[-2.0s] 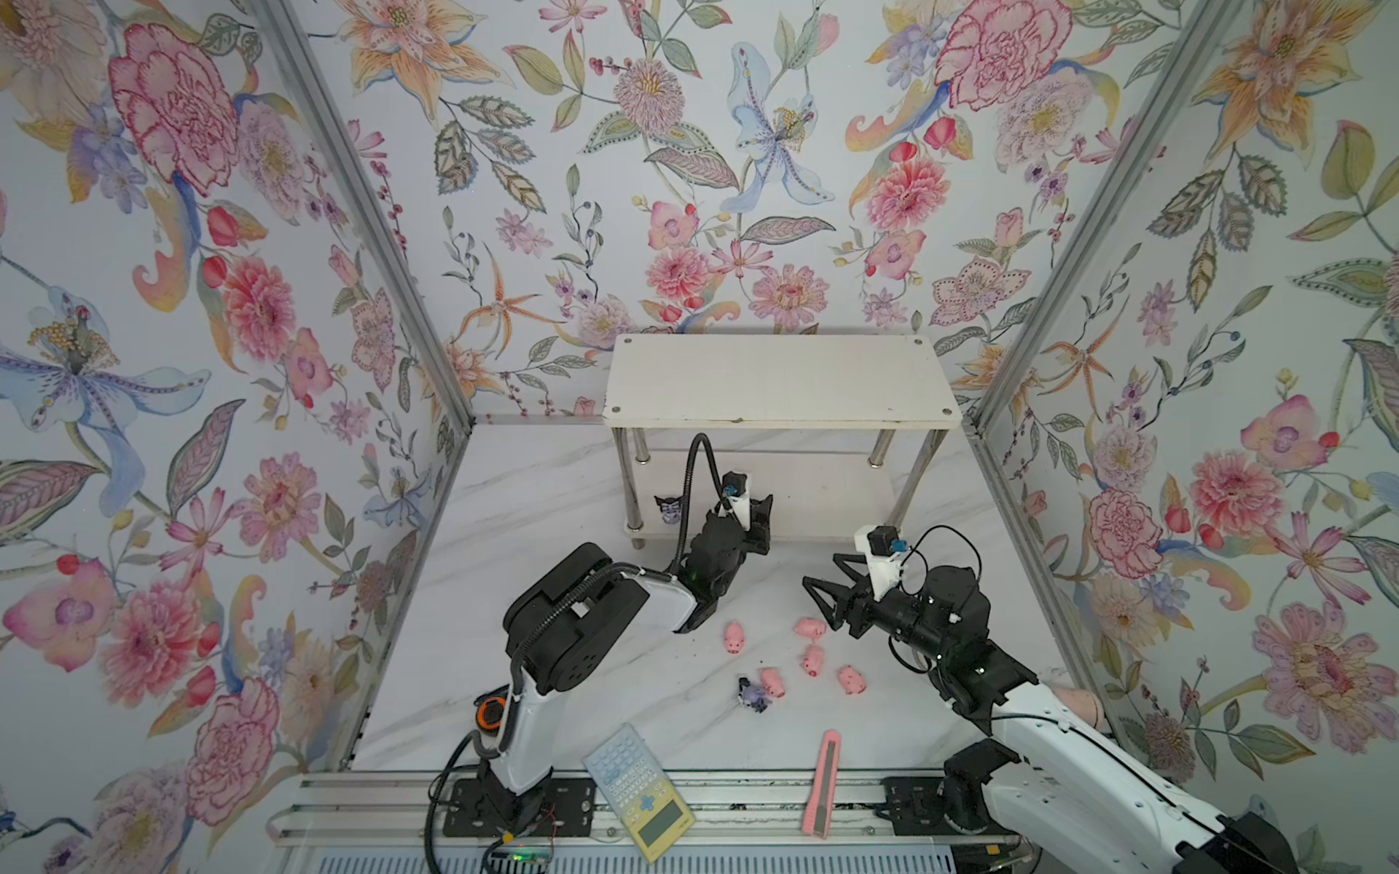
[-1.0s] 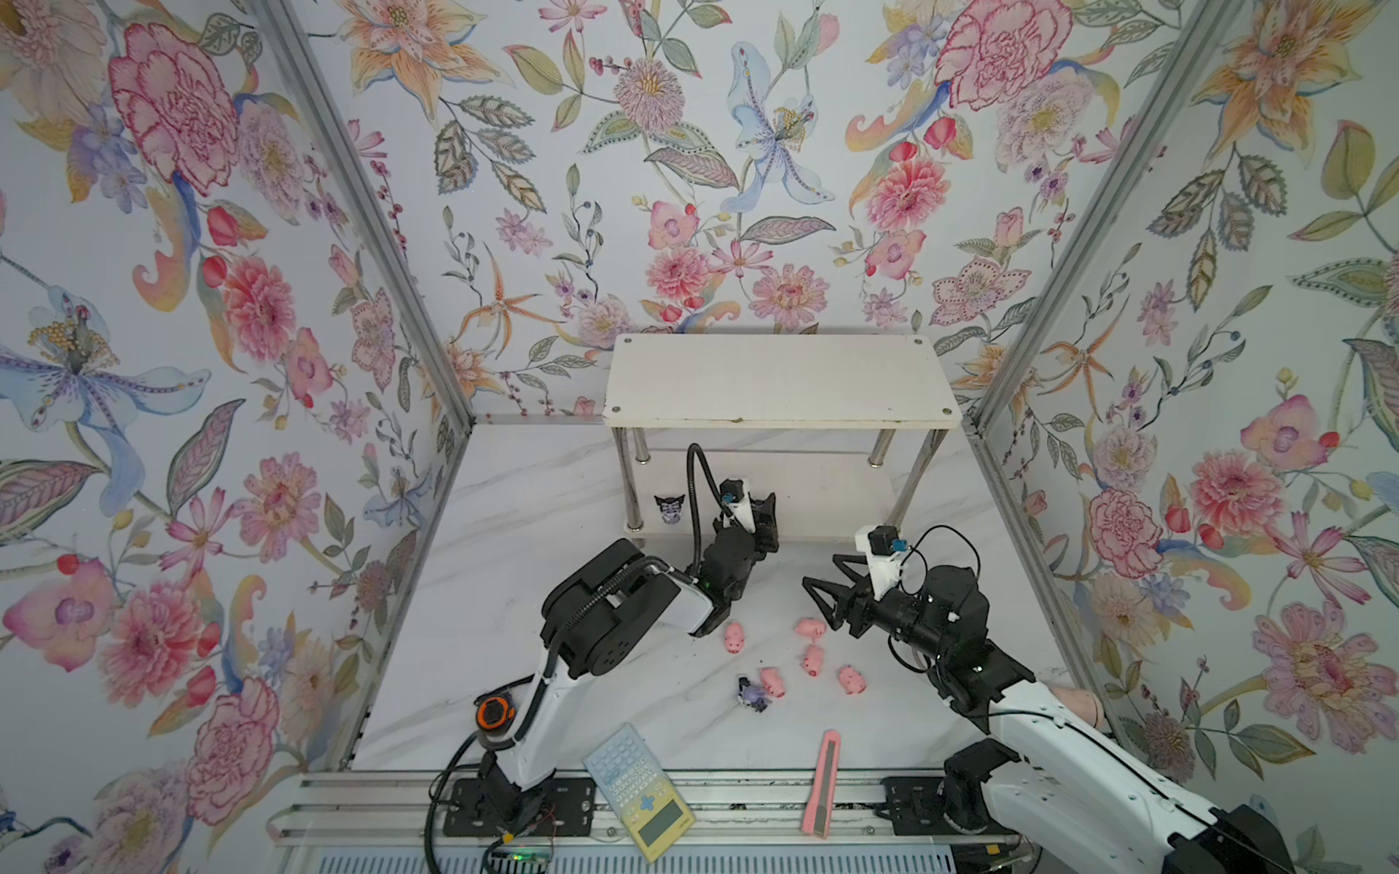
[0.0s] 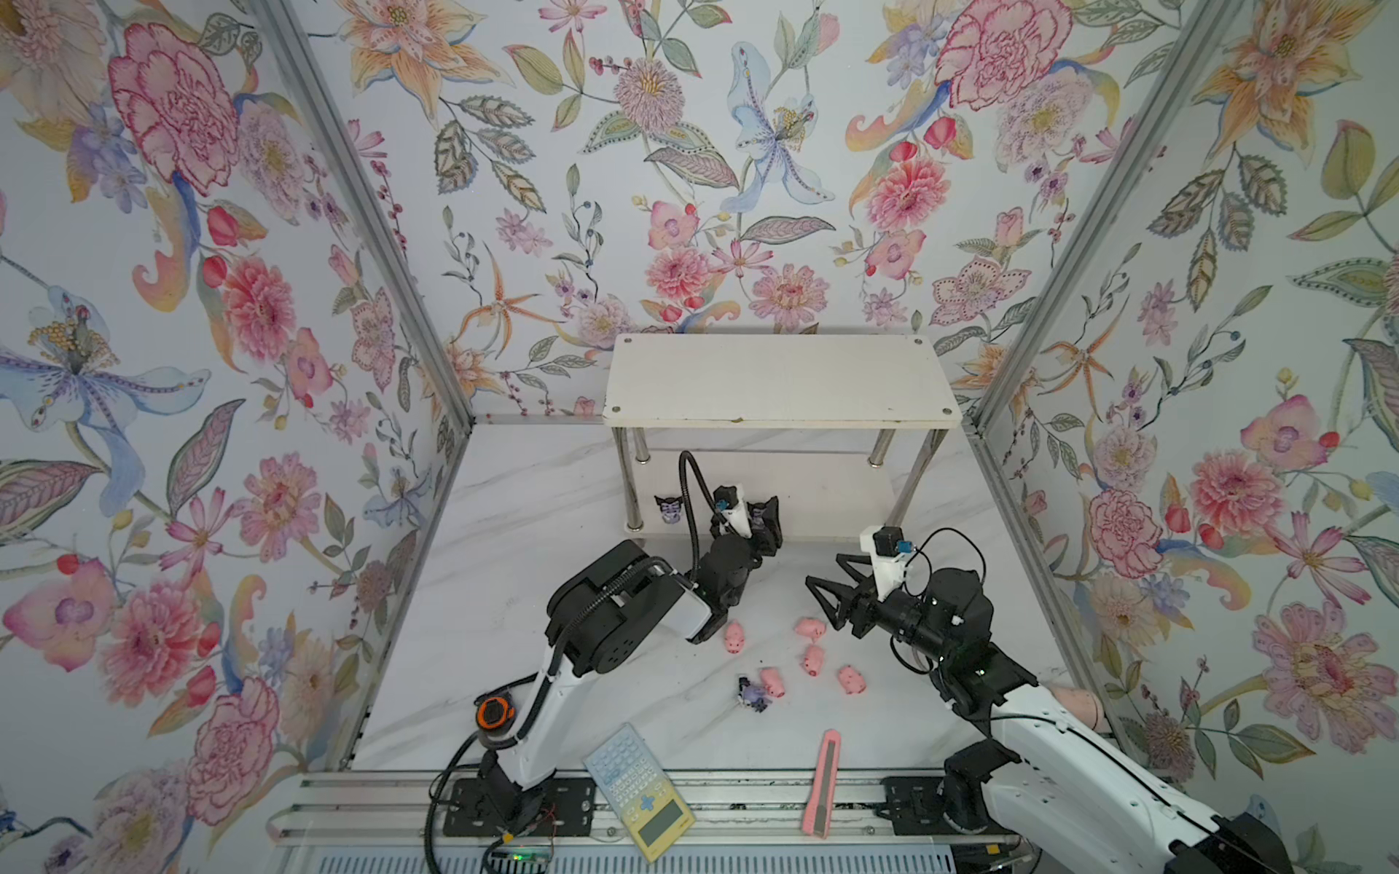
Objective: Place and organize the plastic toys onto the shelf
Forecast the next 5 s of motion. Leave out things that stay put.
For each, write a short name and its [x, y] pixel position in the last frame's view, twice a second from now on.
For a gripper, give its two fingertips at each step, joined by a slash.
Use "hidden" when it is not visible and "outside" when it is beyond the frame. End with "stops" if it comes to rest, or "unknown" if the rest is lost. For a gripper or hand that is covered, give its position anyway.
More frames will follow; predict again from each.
robot's left gripper: [743, 498]/[777, 499] [730, 490]/[780, 492] [697, 510]/[745, 517] [608, 537]/[633, 534] [576, 543]/[608, 535] stops
robot's right gripper: [808, 580]/[836, 559] [810, 581]/[838, 561] [791, 622]/[819, 604] [770, 600]/[790, 590] [745, 697]/[770, 672] [741, 713]/[764, 689] [742, 713]/[757, 695] [740, 684]/[745, 678] [738, 699]/[758, 675] [728, 702]/[750, 678] [723, 702]/[739, 683]

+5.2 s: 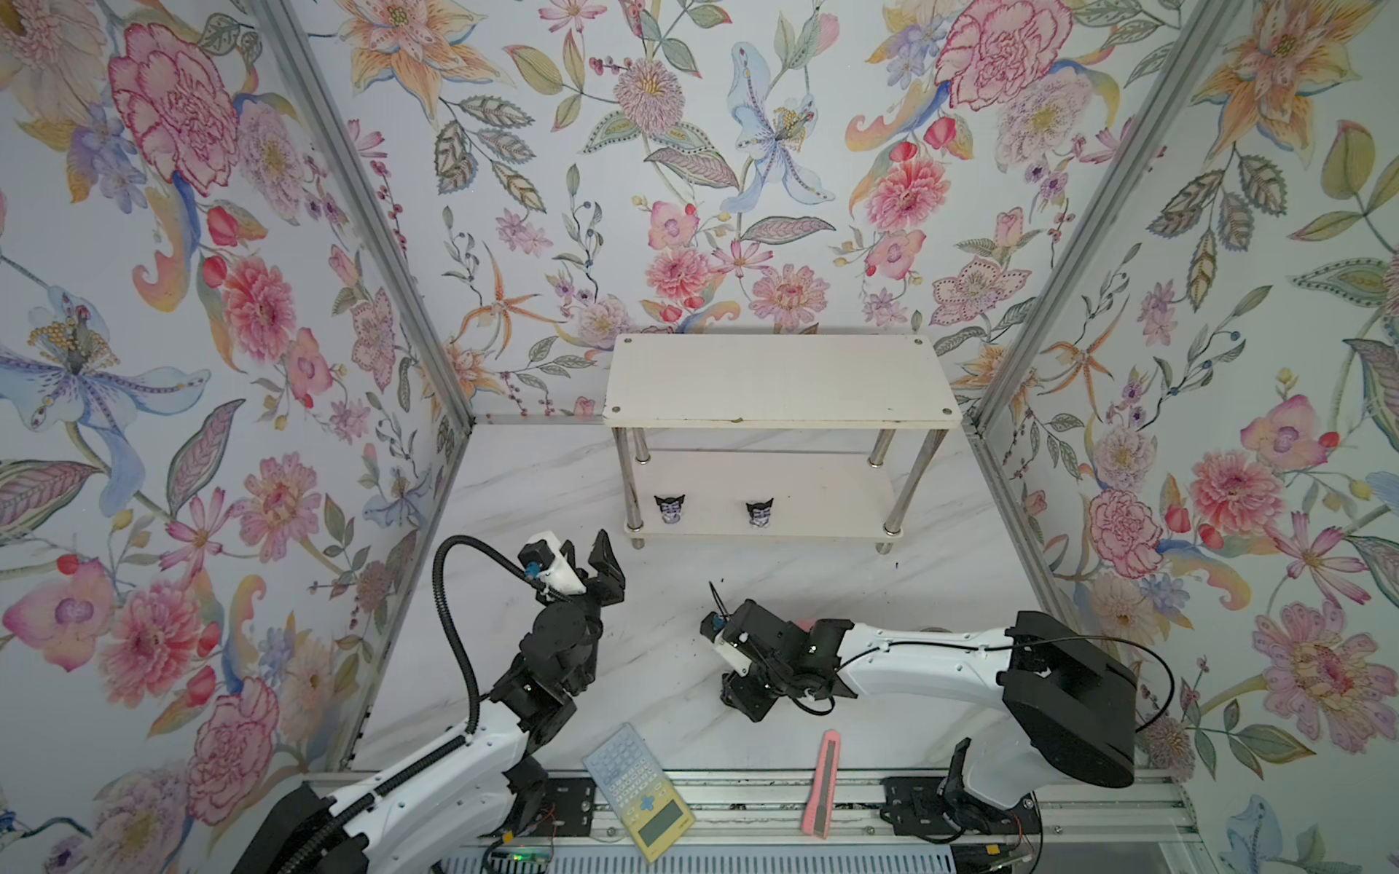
robot's right gripper: [725, 700]/[737, 686] [755, 680]/[769, 664] [833, 601]/[845, 586] [845, 552]/[857, 538] [846, 537]/[857, 523] [846, 535]/[857, 521] [847, 526]/[858, 512] [841, 526]/[857, 506] [836, 530]/[858, 502] [842, 529]/[865, 504] [836, 516]/[837, 515]

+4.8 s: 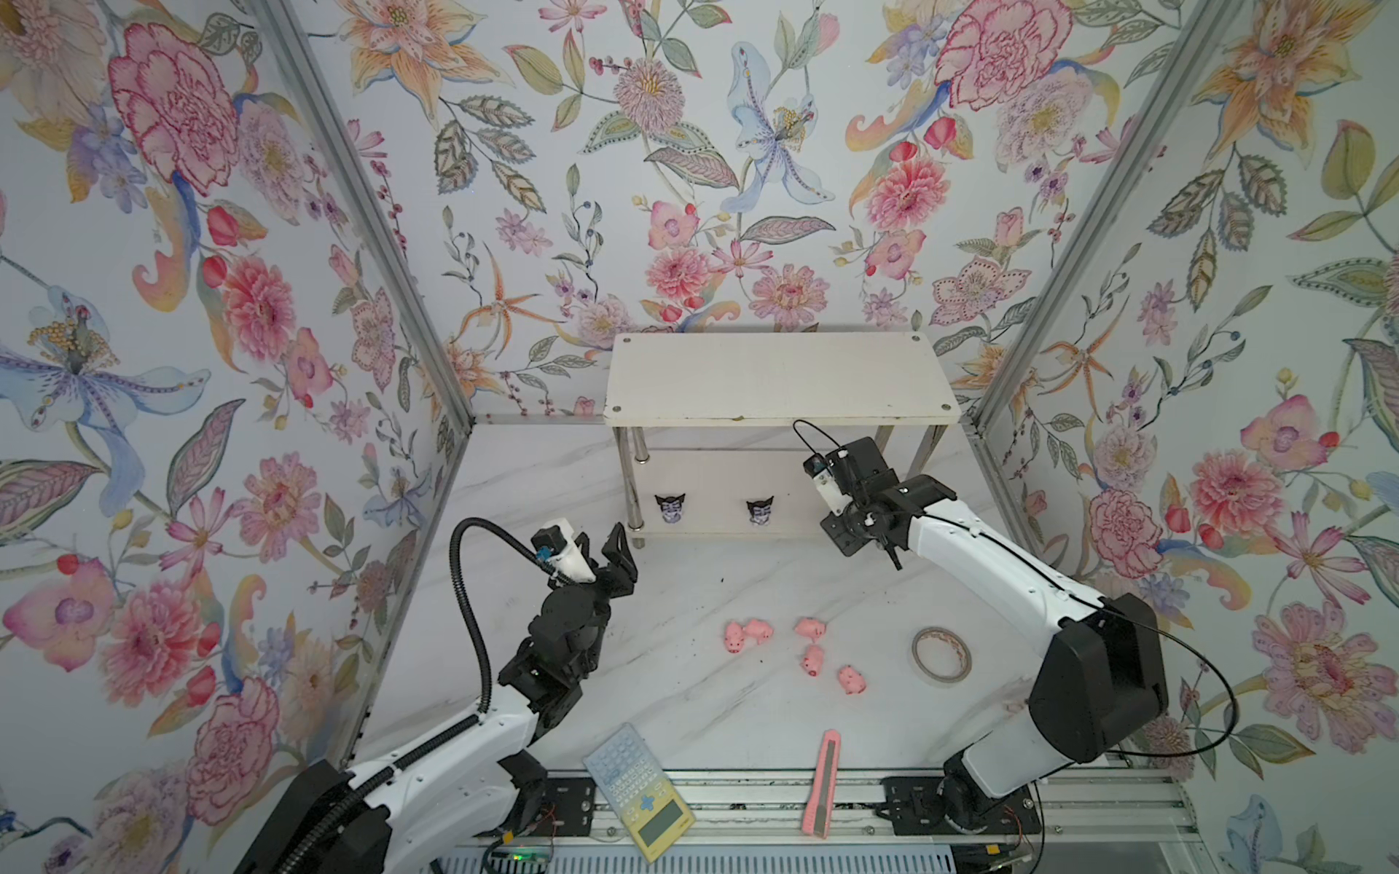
robot's left gripper: [586, 534]/[620, 525] [589, 535]/[623, 527] [593, 533]/[627, 525] [594, 532]/[628, 524] [594, 531]/[629, 523] [601, 527]/[635, 520] [603, 527]/[637, 520] [603, 527]/[637, 520] [605, 529]/[639, 522] [604, 527]/[641, 520] [598, 492]/[657, 488]
robot's right gripper: [844, 524]/[850, 520] [823, 519]/[836, 511] [815, 512]/[833, 501] [819, 512]/[834, 503] [832, 507]/[848, 498] [852, 510]/[853, 509] [866, 512]/[867, 512] [860, 515]/[861, 515] [860, 510]/[861, 510] [870, 523]/[883, 521] [913, 505]/[953, 513]

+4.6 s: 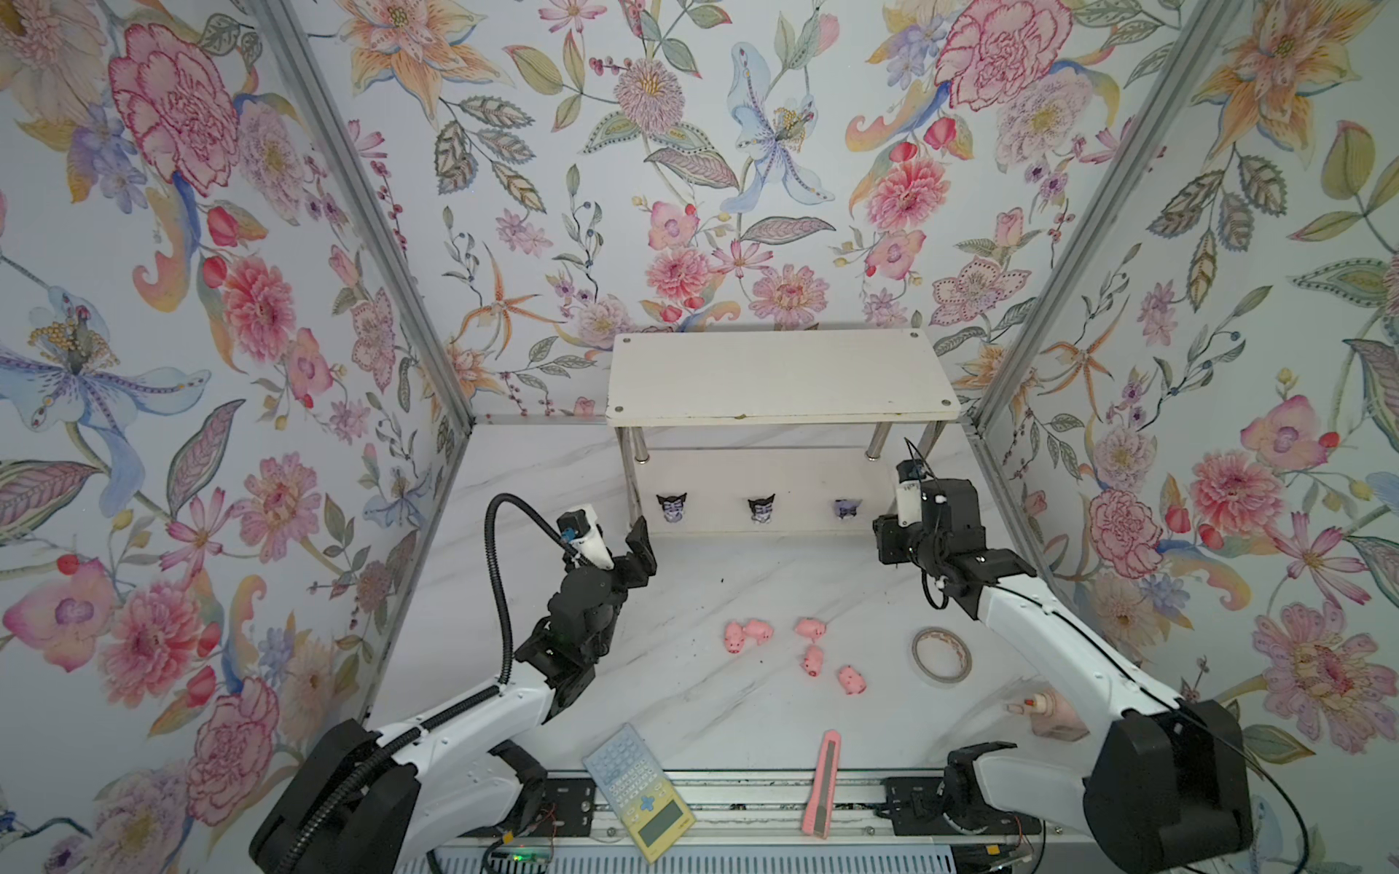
pink toy pig: [734, 636] [734, 636] [734, 636] [734, 636] [734, 636] [734, 636] hidden hidden hidden [759, 535] [914, 398]
robot's left gripper: [600, 526]/[642, 519] [601, 487]/[659, 485] [597, 472]/[648, 469] [606, 455]/[642, 454] [603, 453]/[641, 451] [584, 482]/[623, 480] [594, 549]/[628, 545] [588, 544]/[627, 539] [581, 529]/[624, 525] [571, 525]/[614, 521] [589, 527]/[628, 524]
robot's right gripper: [875, 524]/[896, 522] [913, 498]/[952, 507] [904, 459]/[933, 464] [896, 454]/[905, 455] [881, 474]/[909, 475] [853, 539]/[886, 533] [748, 653]/[769, 638] [716, 647]/[747, 632] [722, 629]/[732, 625] [754, 542]/[760, 540] [906, 399]/[912, 399]

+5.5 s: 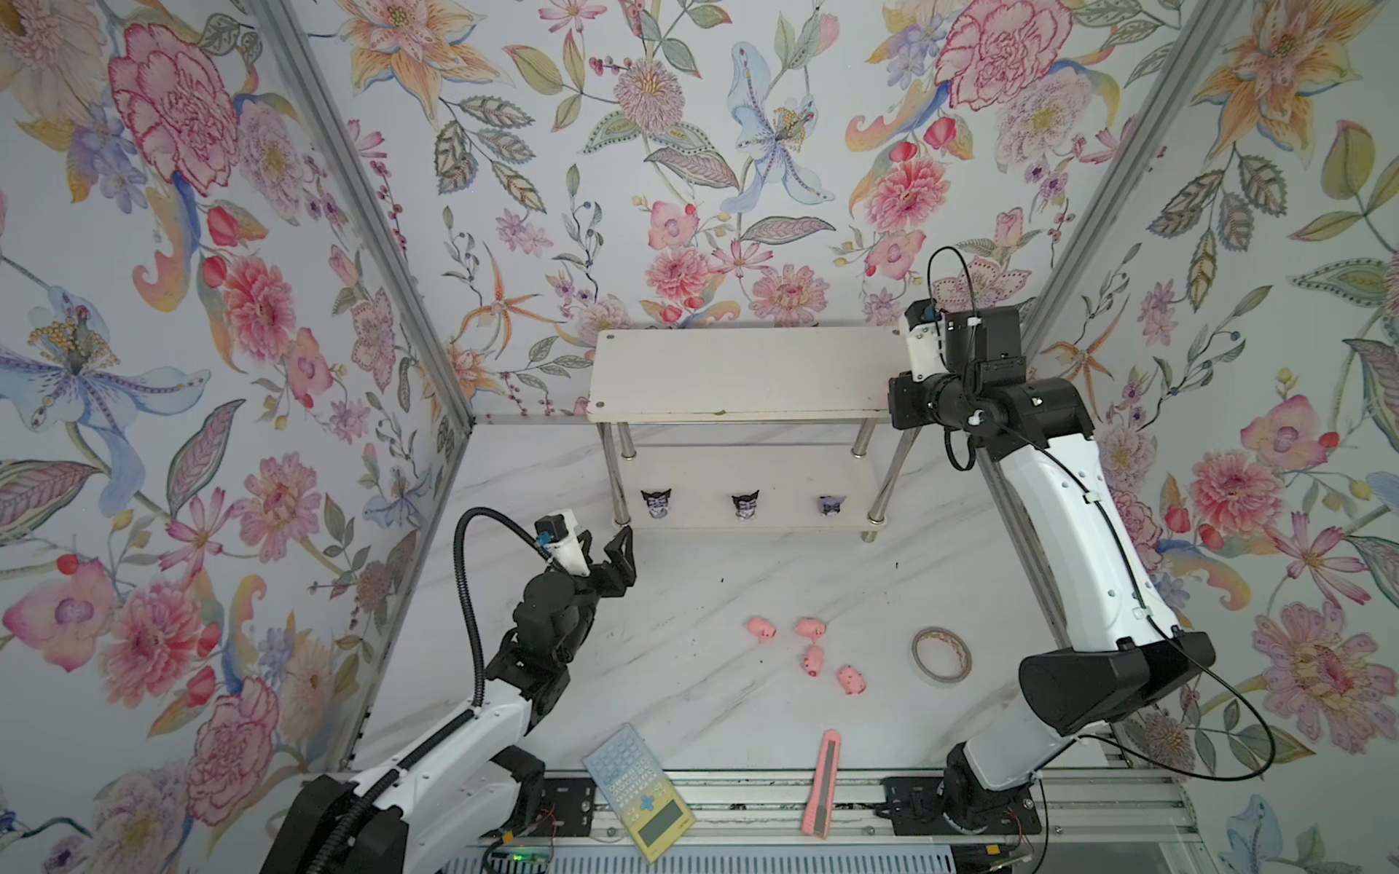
robot's left gripper: [590, 533]/[629, 529] [596, 541]/[634, 537] [602, 535]/[639, 532] [602, 535]/[640, 531] [586, 526]/[638, 523] [576, 521]/[631, 520] [602, 541]/[652, 542] [607, 549]/[655, 549] stops
robot's right gripper: [894, 390]/[899, 389] [886, 387]/[905, 383] [881, 388]/[901, 384] [872, 384]/[902, 379] [872, 389]/[938, 378] [891, 452]/[956, 448] [782, 605]/[831, 574] [759, 648]/[781, 630] [756, 639]/[771, 627] [755, 614]/[756, 613] [764, 629]/[765, 629]

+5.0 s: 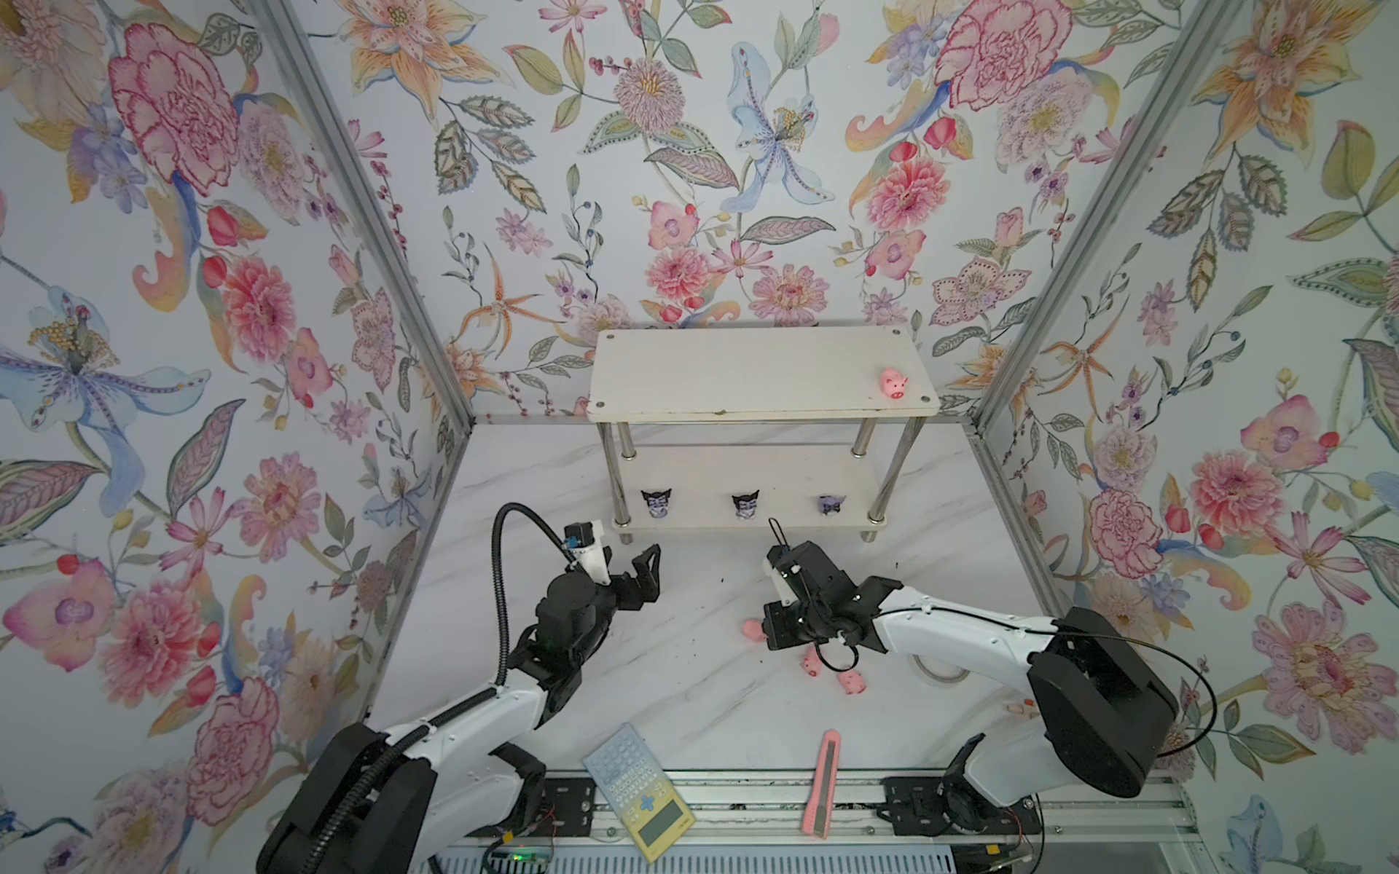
pink toy pig: [754, 629] [754, 640] hidden [743, 634] hidden hidden hidden hidden hidden hidden [826, 385]
robot's right gripper: [764, 629]/[765, 629] [748, 645]/[777, 642] [723, 663]/[754, 651] [721, 655]/[754, 643] [728, 636]/[737, 633] [781, 513]/[790, 510] [845, 377]/[857, 375] [812, 385]/[825, 382] [817, 384]/[833, 382] [805, 386]/[846, 382] [819, 395]/[870, 388]

